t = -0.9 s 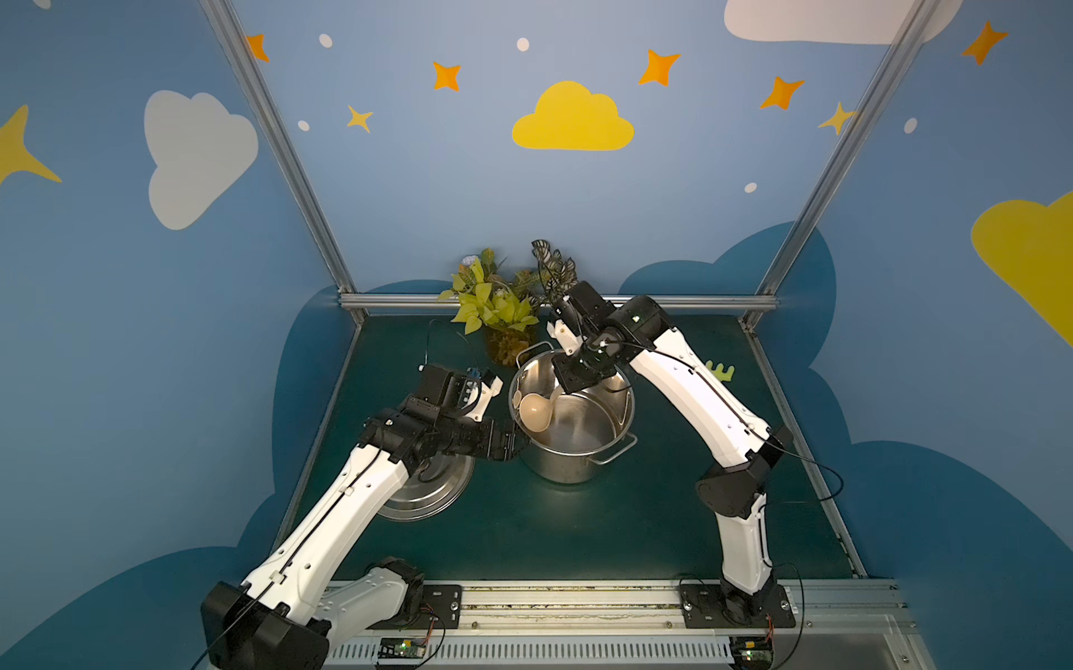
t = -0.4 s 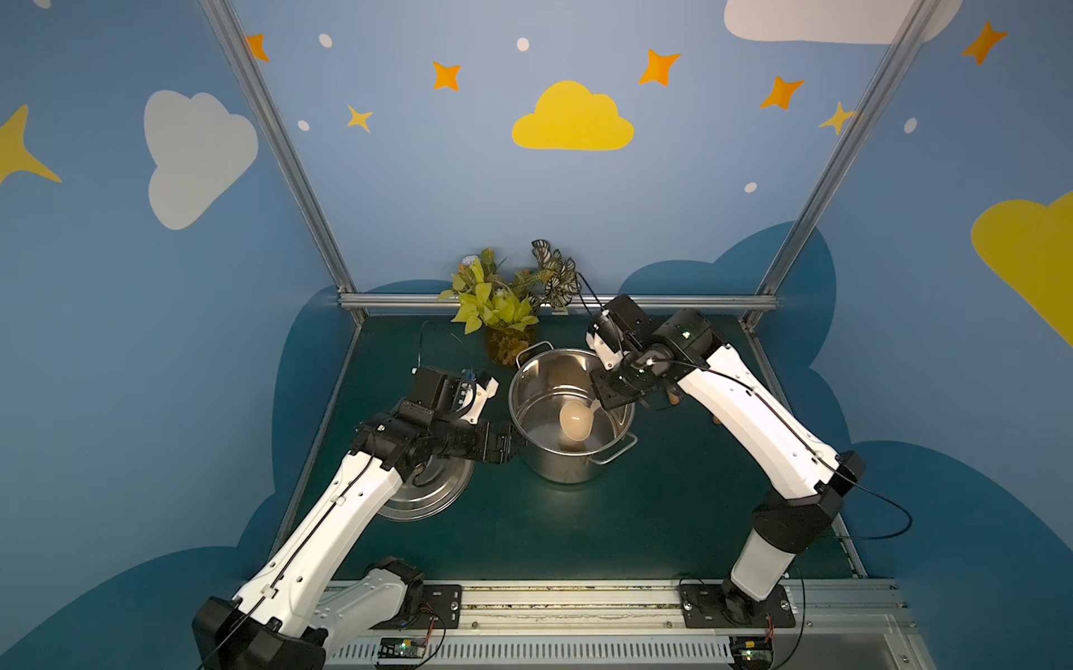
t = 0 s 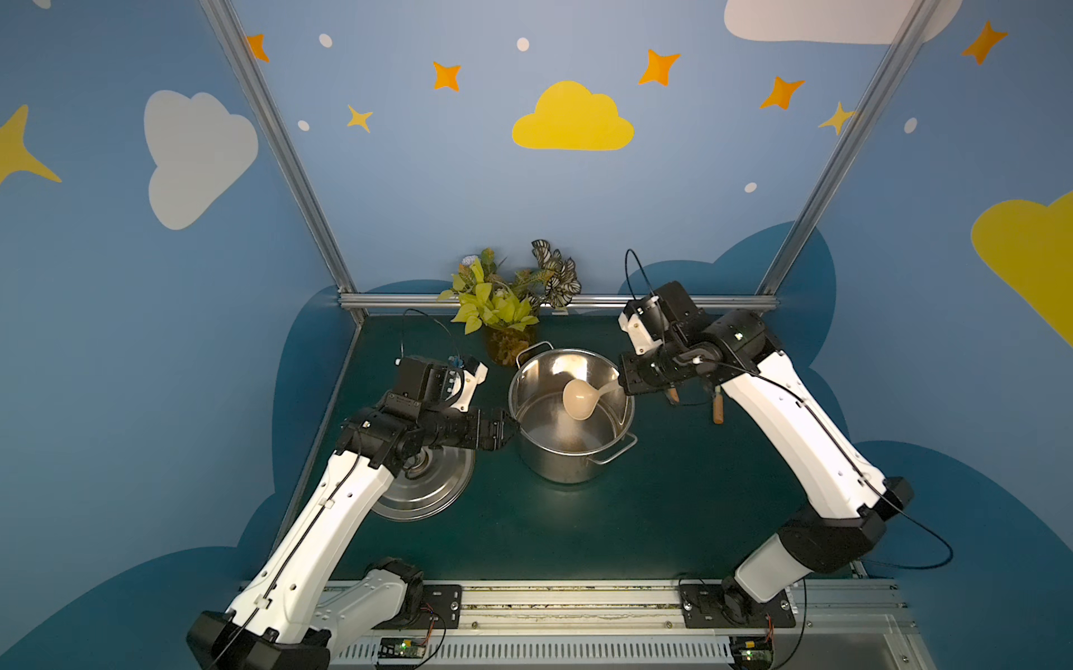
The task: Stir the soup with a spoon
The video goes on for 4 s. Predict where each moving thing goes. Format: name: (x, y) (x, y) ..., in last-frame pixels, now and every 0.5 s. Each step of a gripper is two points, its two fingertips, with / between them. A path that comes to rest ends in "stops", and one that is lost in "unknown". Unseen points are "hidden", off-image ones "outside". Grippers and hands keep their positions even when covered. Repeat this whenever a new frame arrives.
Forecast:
beige ladle: (597, 394) (664, 373) (695, 408) (678, 430) (680, 445) (678, 455) stops
left gripper: (510, 424)/(506, 442) (501, 410)/(498, 430) (500, 408)/(497, 428) (501, 414)/(498, 432) (501, 414)/(497, 432) (492, 415)/(490, 434) (467, 420)/(469, 441) (460, 422)/(463, 441) (470, 414)/(471, 436)
right gripper: (620, 379)/(624, 390) (699, 378)/(697, 391) (728, 420)/(723, 431) (707, 442)/(702, 454) (705, 462)/(701, 474) (702, 450)/(714, 472) (711, 444)/(723, 461) (697, 429)/(710, 440) (693, 419)/(695, 437)

